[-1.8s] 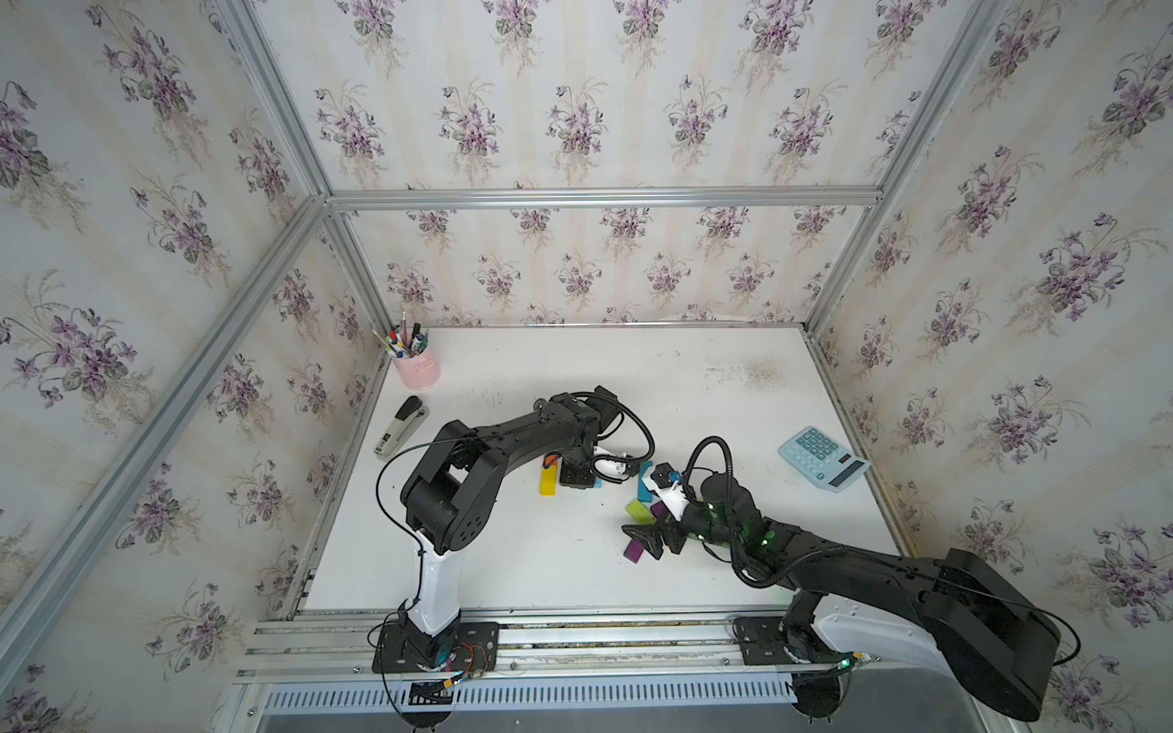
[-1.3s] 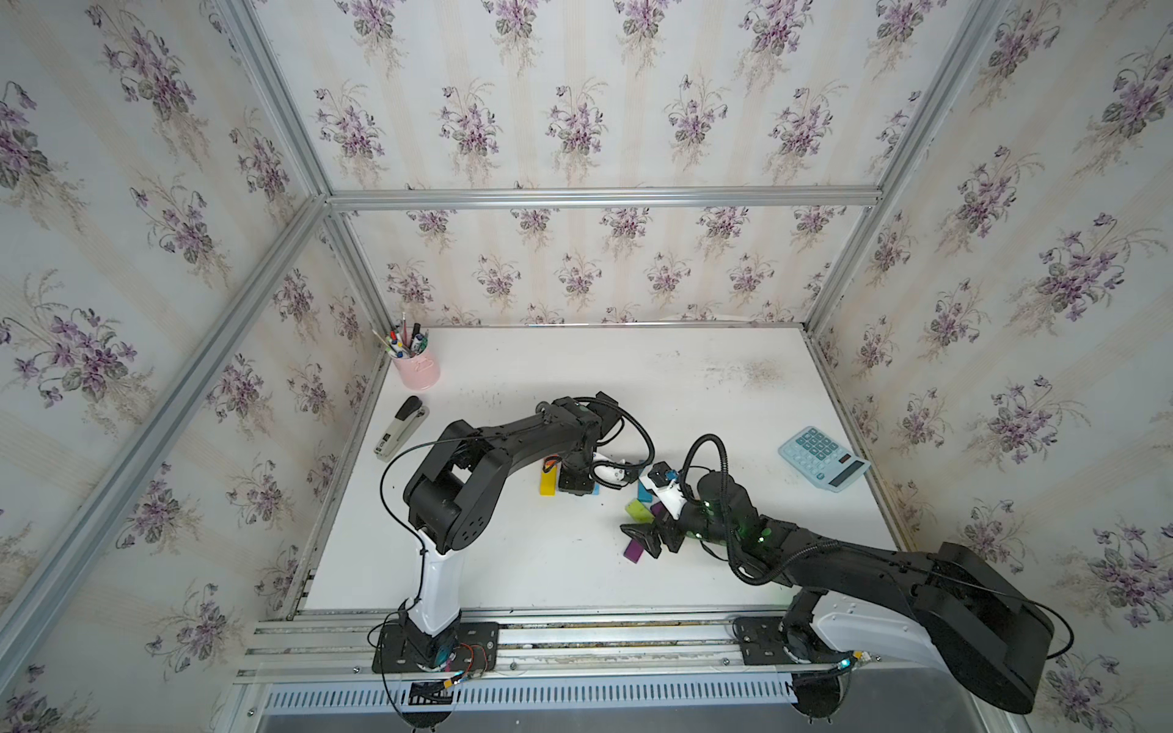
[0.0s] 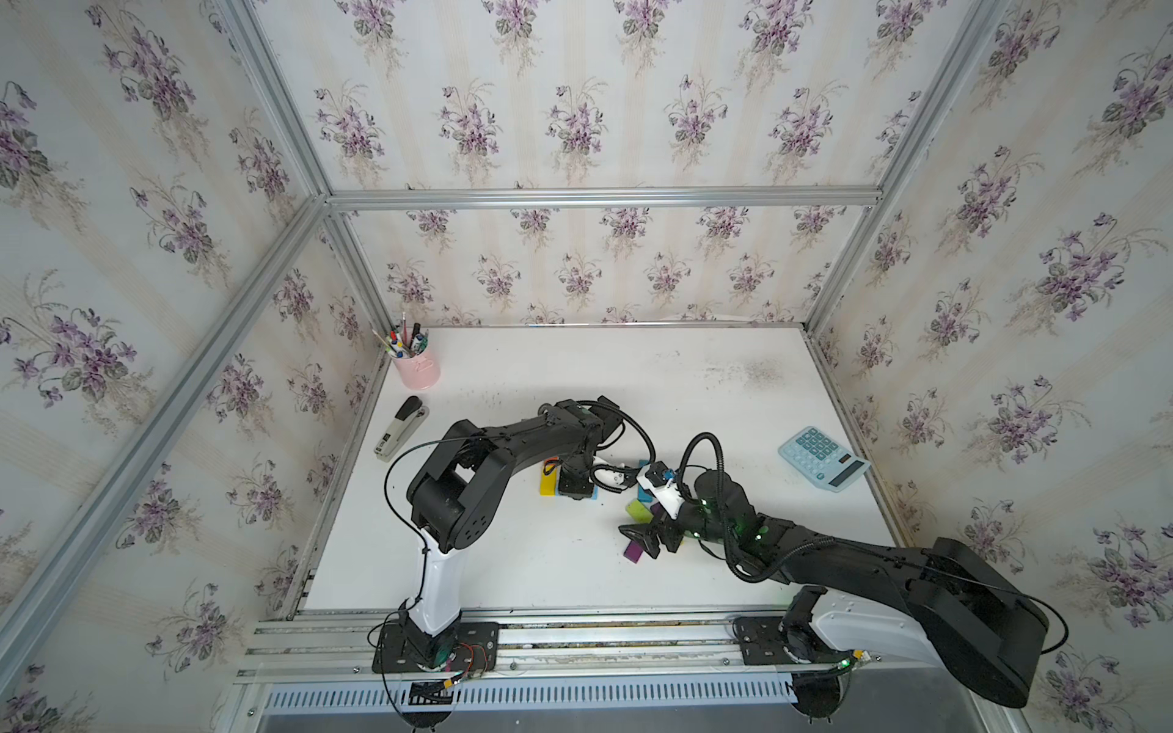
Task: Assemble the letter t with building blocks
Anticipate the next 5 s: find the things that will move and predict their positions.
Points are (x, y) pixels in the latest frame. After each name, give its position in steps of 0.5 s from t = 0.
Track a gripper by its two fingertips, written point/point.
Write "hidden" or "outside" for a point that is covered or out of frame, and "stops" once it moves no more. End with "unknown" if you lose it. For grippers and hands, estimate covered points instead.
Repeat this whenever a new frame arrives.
left gripper: (577, 498)/(579, 480) (580, 493)/(582, 476) (587, 488)/(589, 471) (597, 488)/(597, 474) (601, 489)/(601, 478) (583, 480)/(582, 469) (549, 475)/(548, 465) (534, 490)/(537, 479) stops

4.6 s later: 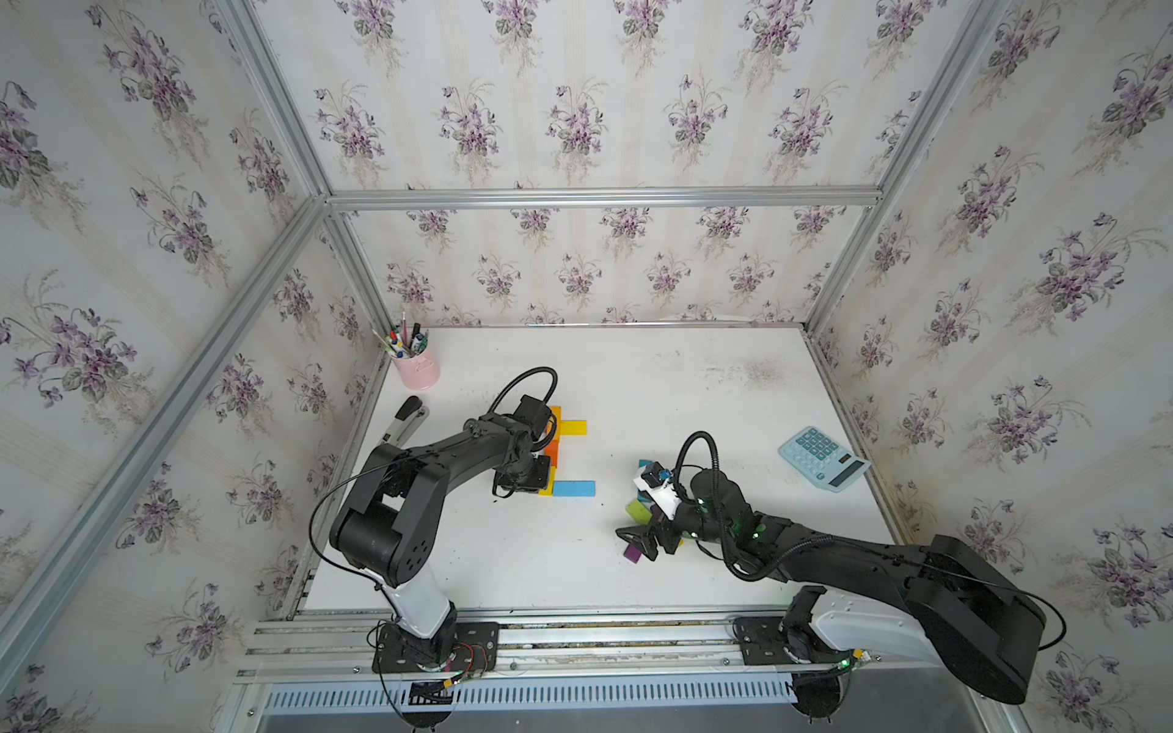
teal block: (645, 482) (645, 482) (645, 482) (645, 482) (645, 482) (645, 482) (645, 482) (645, 480) (645, 469) (645, 451) (645, 432)
left gripper: (539, 491)/(541, 480) (539, 491)/(541, 480) (544, 486)/(551, 465) (549, 481)/(560, 451) (555, 481)/(571, 446) (563, 487)/(581, 458) stops
right gripper: (616, 530)/(651, 559) (614, 530)/(651, 559) (620, 509)/(651, 541) (625, 489)/(651, 524) (630, 474)/(652, 504) (632, 467)/(656, 482) (633, 478)/(656, 483) (633, 482)/(655, 481) (630, 471)/(654, 469) (630, 452)/(654, 451) (630, 433)/(654, 432)

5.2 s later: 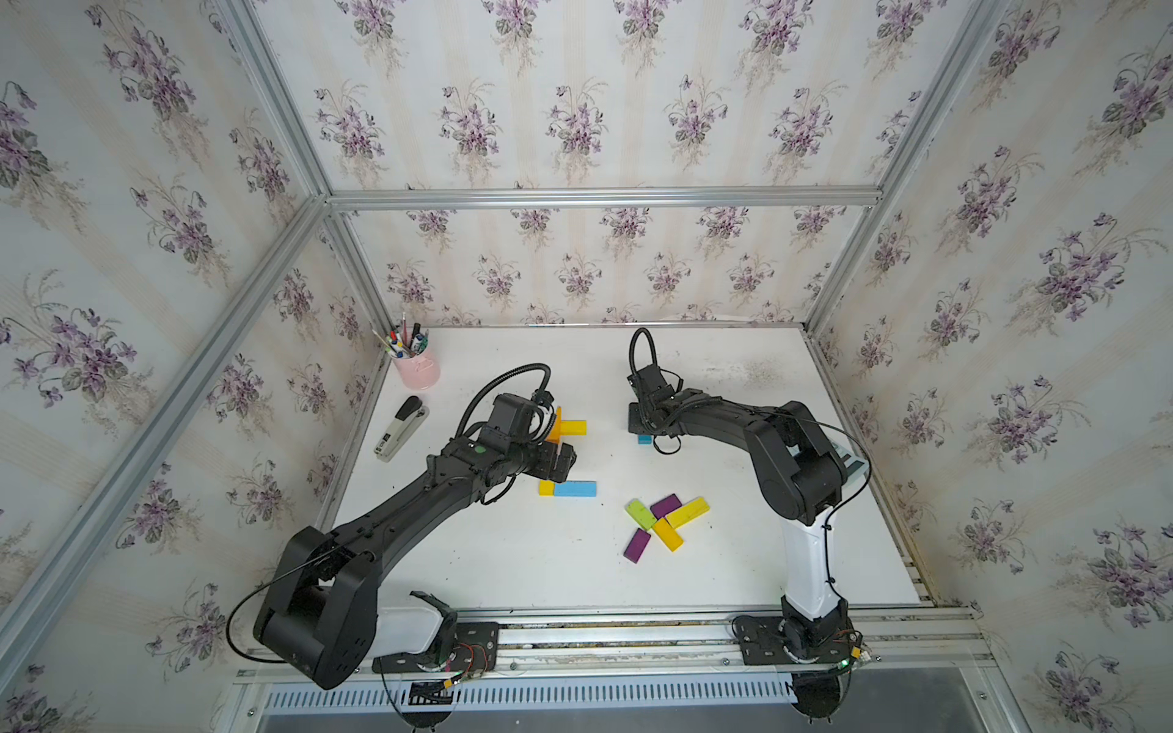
left gripper: (563, 482)/(575, 454) (563, 482)/(575, 454) (564, 482)/(577, 454) (566, 482)/(580, 454) (571, 484)/(588, 456) (583, 494)/(605, 468) (596, 515)/(615, 500) (615, 518)/(631, 497) (622, 523)/(642, 501) (628, 524)/(645, 502) (632, 524)/(647, 503)
right gripper: (630, 425)/(654, 425) (630, 425)/(654, 425) (630, 425)/(654, 425) (629, 425)/(655, 425) (632, 422)/(654, 431) (649, 430)/(652, 455) (667, 473)/(677, 499) (681, 489)/(694, 519) (686, 497)/(698, 528) stops

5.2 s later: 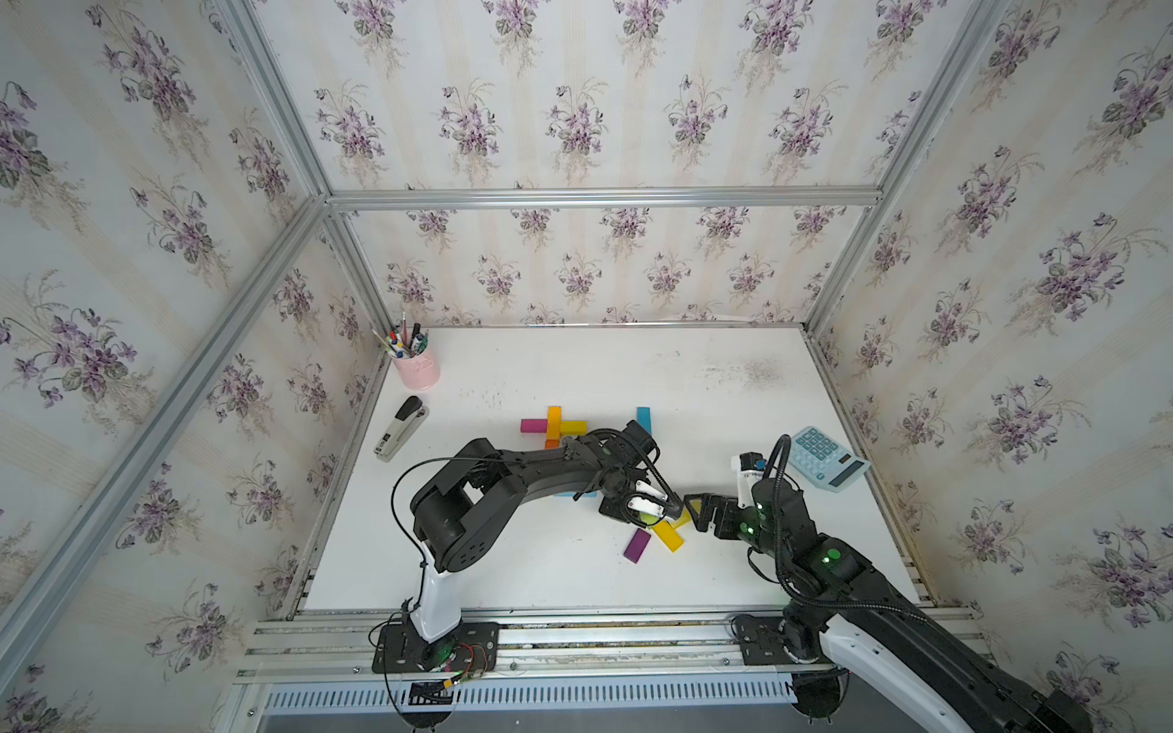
lime green block: (642, 513) (640, 511) (629, 476) (626, 445) (623, 420) stops
left gripper: (634, 524)/(647, 504) (625, 522)/(642, 502) (618, 489)/(627, 469) (615, 458)/(620, 438) (612, 432)/(614, 412) stops
right gripper: (686, 497)/(698, 530) (686, 495)/(698, 528) (686, 471)/(704, 504) (667, 457)/(690, 487) (652, 446)/(678, 474) stops

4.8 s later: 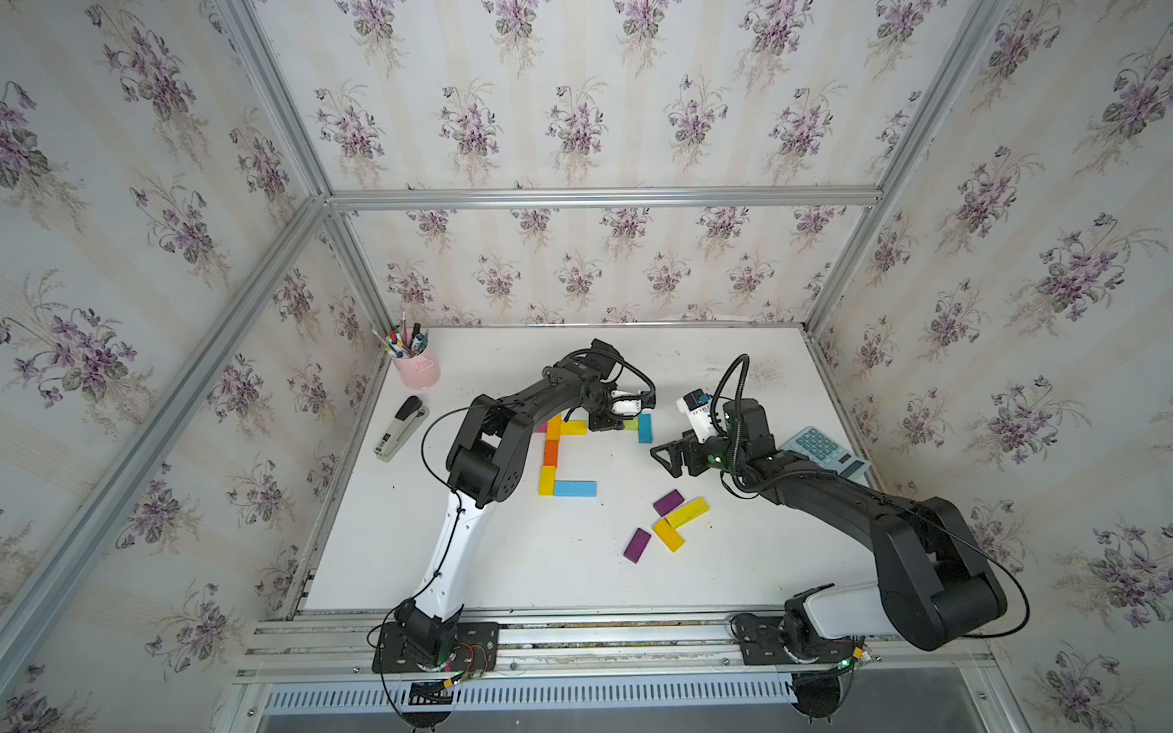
left gripper: (612, 431)/(614, 414) (612, 431)/(614, 414) (614, 425)/(616, 407) (612, 423)/(615, 406) (611, 421)/(614, 405) (609, 425)/(612, 410) (607, 431)/(610, 416) (609, 431)/(612, 416) (609, 429)/(612, 414) (610, 417)/(617, 397) (579, 473)/(594, 452)
right gripper: (651, 449)/(674, 476) (649, 449)/(674, 476) (649, 449)/(674, 476) (649, 449)/(674, 476) (649, 449)/(674, 476) (649, 449)/(674, 476) (647, 451)/(674, 476) (647, 451)/(674, 476) (647, 451)/(674, 476) (651, 463)/(673, 487) (644, 476)/(666, 499)

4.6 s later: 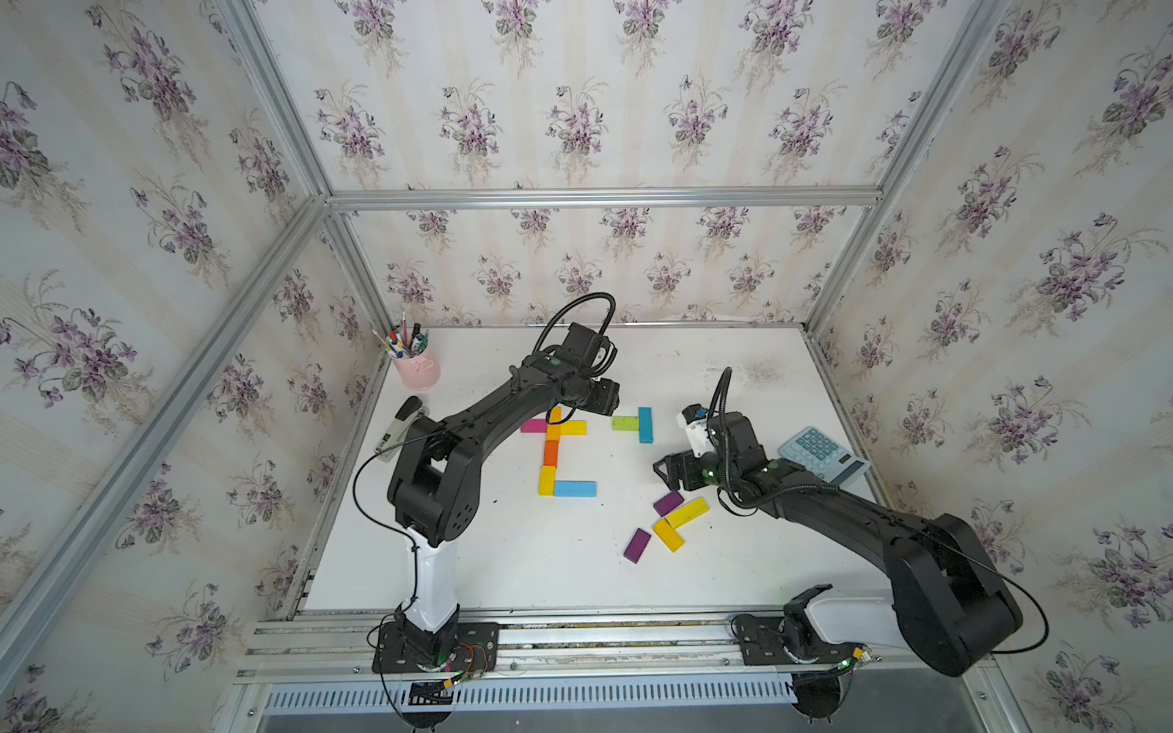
left gripper: (610, 414)/(618, 392) (571, 487)/(588, 467) (531, 561)/(559, 542) (527, 567)/(553, 554) (522, 564)/(550, 550) (522, 564)/(550, 550) (522, 564)/(550, 550) (522, 564)/(550, 550) (526, 559)/(554, 543) (542, 534)/(569, 516) (565, 496)/(590, 477)
right gripper: (653, 465)/(673, 489) (642, 478)/(664, 501) (630, 491)/(656, 513) (654, 522)/(675, 535) (641, 545)/(661, 560) (630, 549)/(652, 566) (628, 548)/(651, 565) (626, 546)/(650, 563) (637, 527)/(657, 542) (670, 476)/(680, 491) (690, 433)/(692, 452)

